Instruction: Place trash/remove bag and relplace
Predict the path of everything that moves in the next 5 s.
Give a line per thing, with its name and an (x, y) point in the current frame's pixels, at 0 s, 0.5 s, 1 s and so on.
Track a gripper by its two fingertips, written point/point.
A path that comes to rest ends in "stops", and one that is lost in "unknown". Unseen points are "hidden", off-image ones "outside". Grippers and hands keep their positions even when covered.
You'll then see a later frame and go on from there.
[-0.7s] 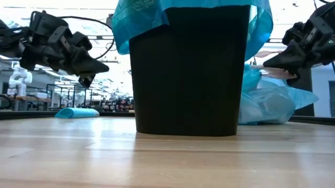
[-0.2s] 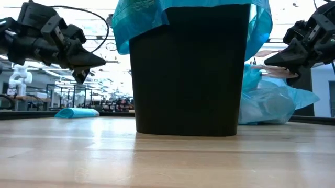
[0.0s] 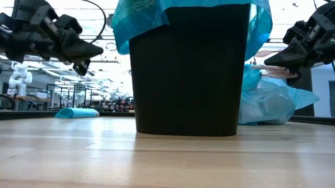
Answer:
robot's left gripper: (103, 52)/(102, 51) (93, 43)/(93, 42) (87, 38)/(87, 38) (84, 46)/(84, 46) (85, 48)/(85, 48) (84, 50)/(84, 50) (75, 61)/(75, 61) stops
robot's right gripper: (265, 64)/(265, 64) (265, 64)/(265, 64) (270, 55)/(270, 55) (272, 52)/(272, 52) (261, 53)/(261, 53) (257, 53)/(257, 53) (256, 59)/(256, 59) (260, 36)/(260, 36) (260, 52)/(260, 52) stops

